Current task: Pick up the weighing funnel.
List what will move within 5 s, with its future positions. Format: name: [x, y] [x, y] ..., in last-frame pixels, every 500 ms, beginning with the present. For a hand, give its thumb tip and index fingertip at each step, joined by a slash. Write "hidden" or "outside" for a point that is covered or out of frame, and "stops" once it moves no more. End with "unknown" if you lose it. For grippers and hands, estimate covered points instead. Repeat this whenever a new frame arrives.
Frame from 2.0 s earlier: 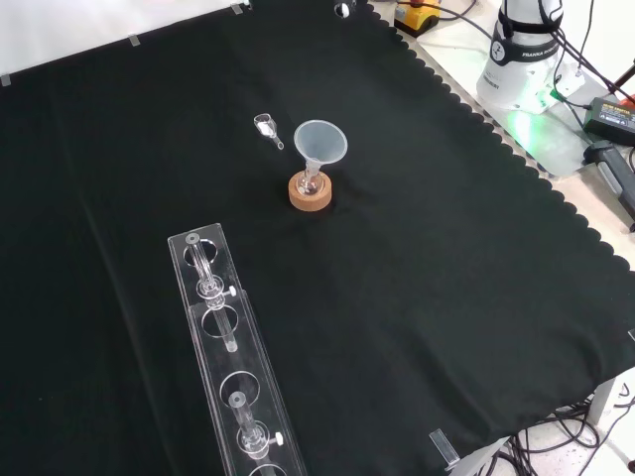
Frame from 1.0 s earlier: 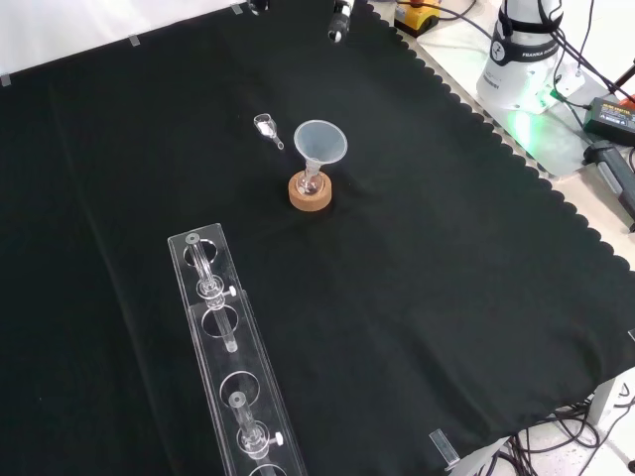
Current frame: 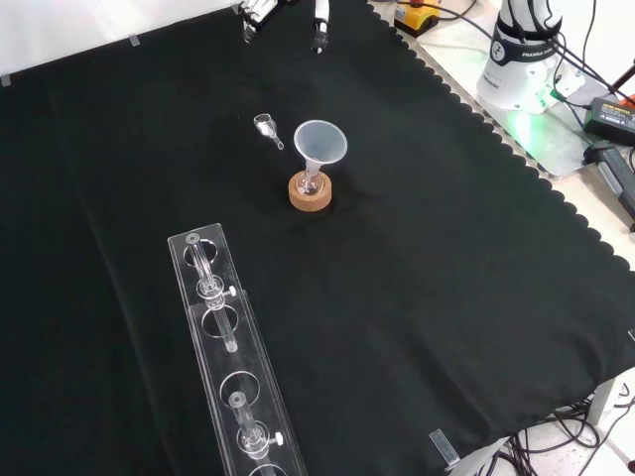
white five-fingered robot hand: [317, 51]/[248, 40] [308, 62]/[242, 53] [295, 90]/[229, 83] [300, 126]/[232, 122] [296, 109]/[232, 105] [295, 103]/[234, 98] [296, 120]/[234, 117] [296, 125]/[235, 122] [295, 123]/[237, 120] [295, 126]/[238, 124] [295, 131]/[240, 130]

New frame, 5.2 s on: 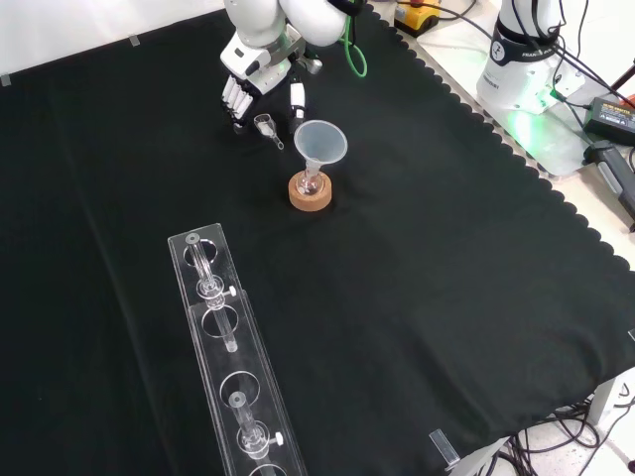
white five-fingered robot hand: [295, 133]/[240, 132] [292, 132]/[243, 126] [289, 131]/[245, 121] [286, 133]/[244, 122] [284, 136]/[245, 121] [284, 139]/[245, 125] [286, 133]/[242, 121] [288, 126]/[239, 115] [288, 131]/[239, 121] [287, 137]/[238, 129] [287, 142]/[239, 135]

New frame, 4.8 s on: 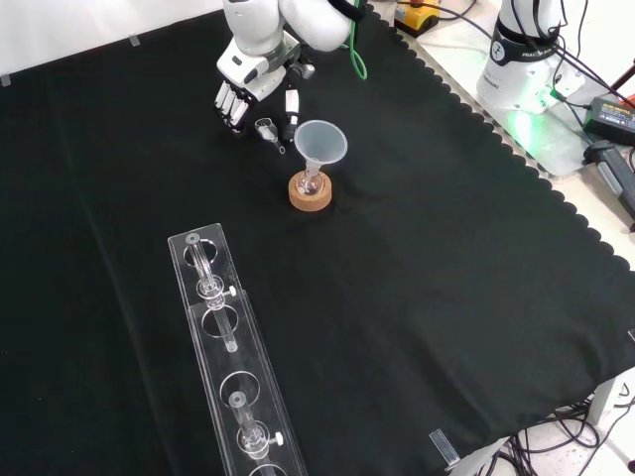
small glass weighing funnel: [268, 133] [268, 133] [269, 133] [271, 132] [273, 131] [272, 126] [269, 115] [263, 94] [257, 57] [266, 31] [280, 29]
white five-fingered robot hand: [287, 142]/[238, 135] [287, 143]/[240, 136] [288, 143]/[248, 134] [288, 141]/[255, 134] [288, 139]/[260, 133] [286, 133]/[262, 128] [283, 123]/[256, 116] [277, 101]/[248, 93] [272, 65]/[240, 56] [281, 41]/[247, 30] [296, 38]/[260, 28]

